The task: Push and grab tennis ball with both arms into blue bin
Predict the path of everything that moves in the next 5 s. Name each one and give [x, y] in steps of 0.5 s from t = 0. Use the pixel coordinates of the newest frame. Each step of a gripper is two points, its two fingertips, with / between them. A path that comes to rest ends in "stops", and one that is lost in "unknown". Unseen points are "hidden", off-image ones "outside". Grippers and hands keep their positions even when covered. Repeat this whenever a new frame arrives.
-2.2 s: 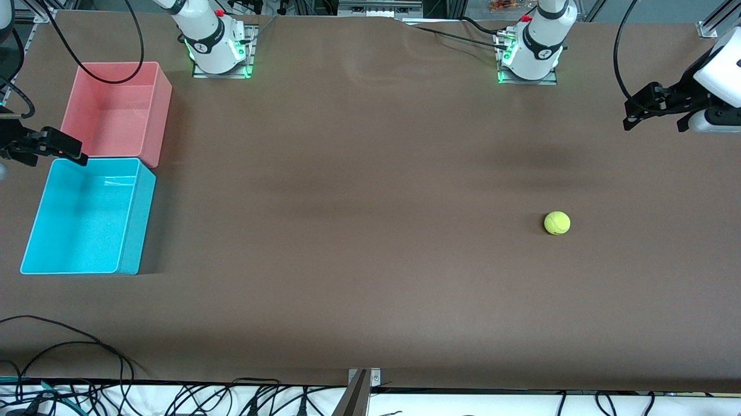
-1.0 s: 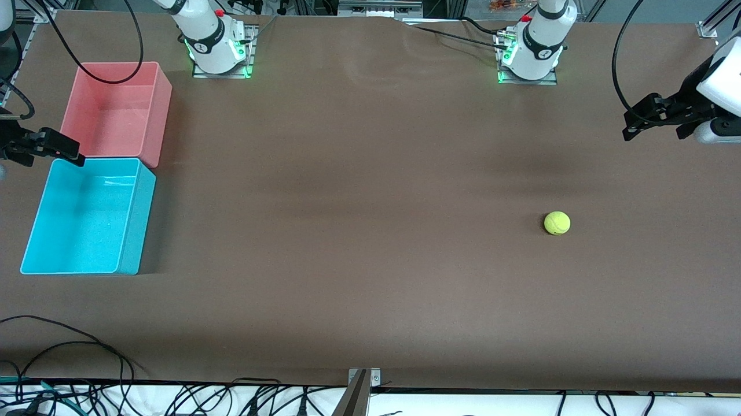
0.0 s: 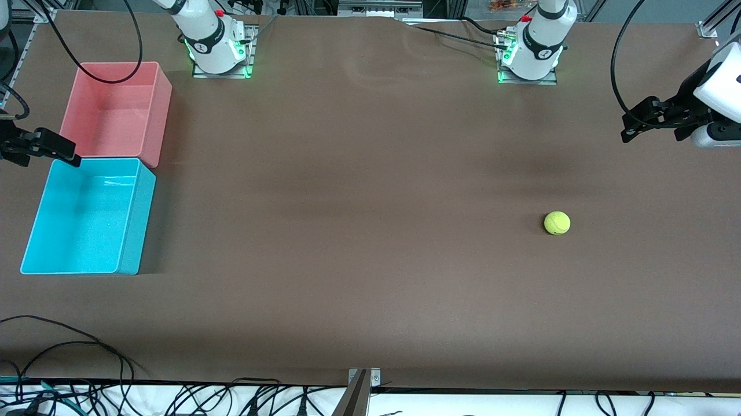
robot's left gripper: [625, 137]/[674, 135] [624, 136]/[673, 134] [624, 135]/[673, 134] [624, 135]/[673, 134] [625, 136]/[673, 134] [621, 139]/[669, 138] [615, 146]/[661, 145] [614, 153]/[660, 151] [604, 177]/[647, 174] [615, 185]/[656, 185] [607, 196]/[645, 197]

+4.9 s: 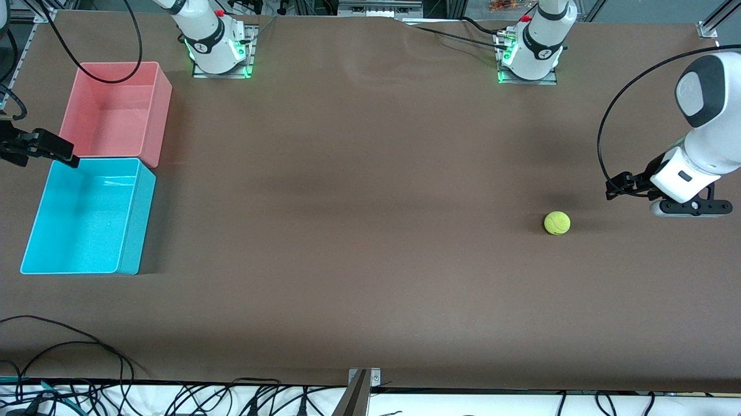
yellow tennis ball: [557, 223] [557, 223] [557, 223] [557, 223] [557, 223] [557, 223] [557, 223] [557, 223] [557, 223] [511, 222] [449, 221]
robot's left gripper: [609, 195]/[647, 196] [593, 199]/[629, 200] [588, 199]/[606, 202] [599, 200]/[599, 200] [594, 203]/[594, 203] [589, 209]/[589, 209] [582, 215]/[582, 215] [581, 226]/[581, 226] [579, 228]/[579, 228] [558, 229]/[558, 229] [506, 229]/[506, 229]

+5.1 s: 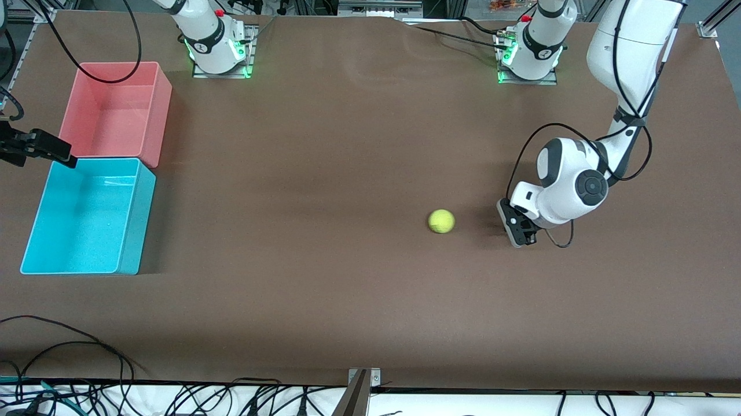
yellow tennis ball: [441, 221] [350, 221] [261, 222] [191, 224] [158, 226] [169, 228] [177, 233] stops
robot's left gripper: [508, 229]/[508, 229] [517, 231]/[518, 231] [528, 230]/[533, 239] [543, 219]/[561, 245] [565, 199]/[587, 227] [580, 195]/[607, 223] [611, 179]/[643, 209] [635, 153]/[675, 181] [645, 133]/[693, 153] [609, 132]/[659, 136] [605, 134]/[657, 135]
robot's right gripper: [25, 162]/[73, 163] [25, 162]/[73, 163] [30, 164]/[77, 165] [33, 165]/[80, 165] [35, 165]/[82, 166] [47, 167]/[92, 167] [102, 197]/[143, 194] [127, 220]/[164, 218] [142, 223]/[177, 222] [152, 228]/[184, 227] [159, 234]/[190, 233]

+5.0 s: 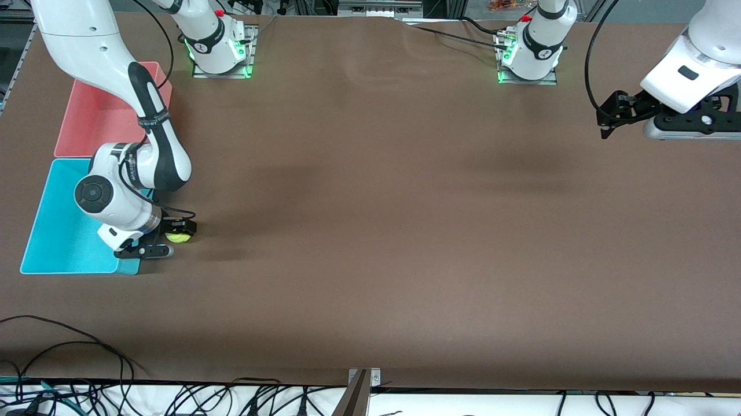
yellow tennis ball: [178, 231] [178, 231] [177, 228] [176, 225] [137, 213] [97, 201] [83, 196] [89, 197] [95, 199] [93, 196] [101, 195]
robot's right gripper: [158, 234]/[190, 233] [164, 234]/[191, 232] [168, 233]/[190, 232] [166, 228]/[189, 226] [126, 211]/[151, 210] [74, 199]/[100, 198] [81, 200]/[104, 199] [88, 203]/[108, 201] [88, 201]/[108, 198] [86, 198]/[106, 195] [80, 200]/[108, 196]

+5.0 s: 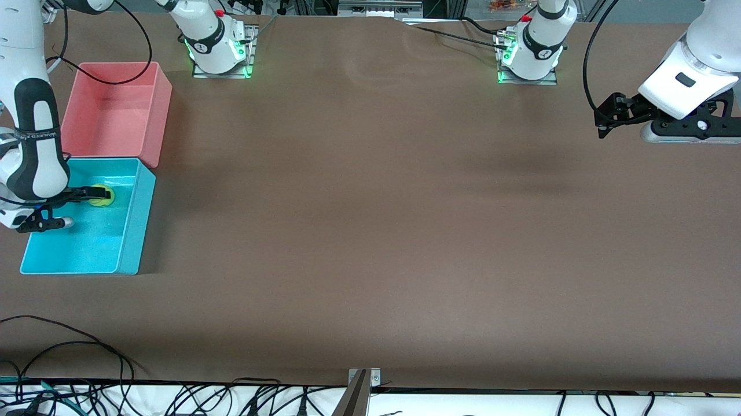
robot's left gripper: [602, 133]/[654, 134] [602, 133]/[654, 134] [602, 133]/[654, 134] [602, 132]/[653, 133] [602, 133]/[653, 134] [599, 132]/[650, 134] [597, 132]/[649, 133] [596, 131]/[647, 133] [598, 128]/[648, 131] [614, 133]/[664, 133] [626, 134]/[675, 134]
robot's right gripper: [80, 199]/[108, 196] [65, 208]/[94, 204] [49, 223]/[82, 217] [58, 235]/[97, 228] [29, 221]/[73, 210] [32, 186]/[77, 180] [61, 152]/[103, 150] [70, 139]/[111, 138] [55, 141]/[100, 144] stops

